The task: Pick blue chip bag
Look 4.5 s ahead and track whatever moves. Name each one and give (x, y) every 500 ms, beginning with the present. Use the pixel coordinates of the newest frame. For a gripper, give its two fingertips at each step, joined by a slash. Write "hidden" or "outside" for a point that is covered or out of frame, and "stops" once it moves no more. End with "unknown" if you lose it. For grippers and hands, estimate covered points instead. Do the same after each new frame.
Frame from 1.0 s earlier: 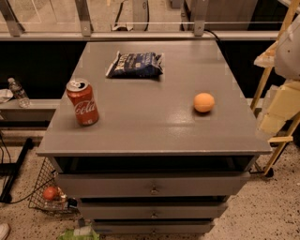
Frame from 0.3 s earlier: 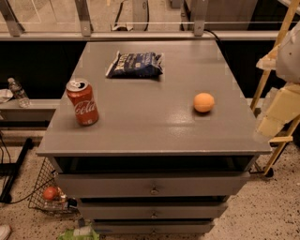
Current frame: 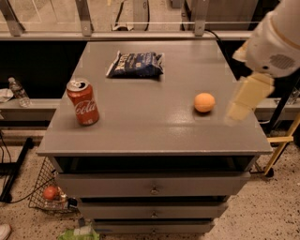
robot gripper: (230, 123)/(233, 57) (190, 99)/(197, 41) (173, 86)/(184, 32) (171, 87)/(182, 35) (167, 89)/(178, 43) (163, 86)/(172, 47) (159, 84)/(167, 50) (155, 79)/(162, 51) (154, 70)/(157, 60) (154, 64)/(156, 55)

